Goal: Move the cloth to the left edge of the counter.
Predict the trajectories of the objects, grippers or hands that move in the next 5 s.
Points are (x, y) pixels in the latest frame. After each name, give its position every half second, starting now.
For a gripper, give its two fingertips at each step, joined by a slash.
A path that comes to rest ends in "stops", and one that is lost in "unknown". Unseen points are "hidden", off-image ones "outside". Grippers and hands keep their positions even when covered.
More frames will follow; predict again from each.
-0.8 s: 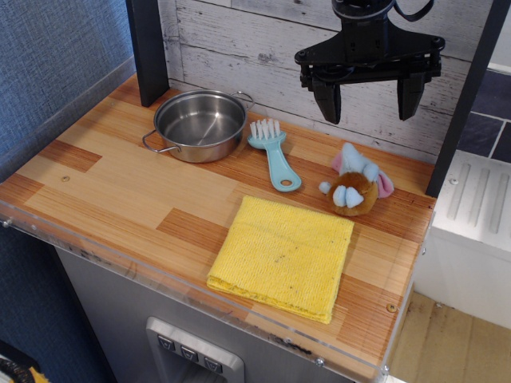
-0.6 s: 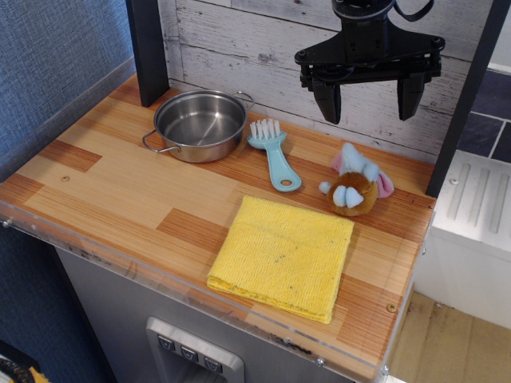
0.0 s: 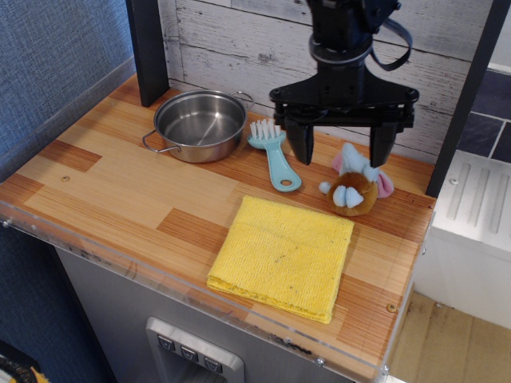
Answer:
yellow folded cloth: (283, 257) (283, 257) (283, 257) (282, 256) (258, 245) (198, 217) (137, 194) (111, 184) stops
black robot gripper: (306, 164)/(375, 167) (286, 206)/(353, 216) (268, 251)/(332, 266) (268, 253)/(330, 267) (245, 242)/(303, 253) (186, 212)/(242, 216) (124, 190)/(179, 190) (99, 182)/(154, 178) (109, 159)/(164, 154) (119, 109)/(181, 104) (115, 87)/(180, 81)

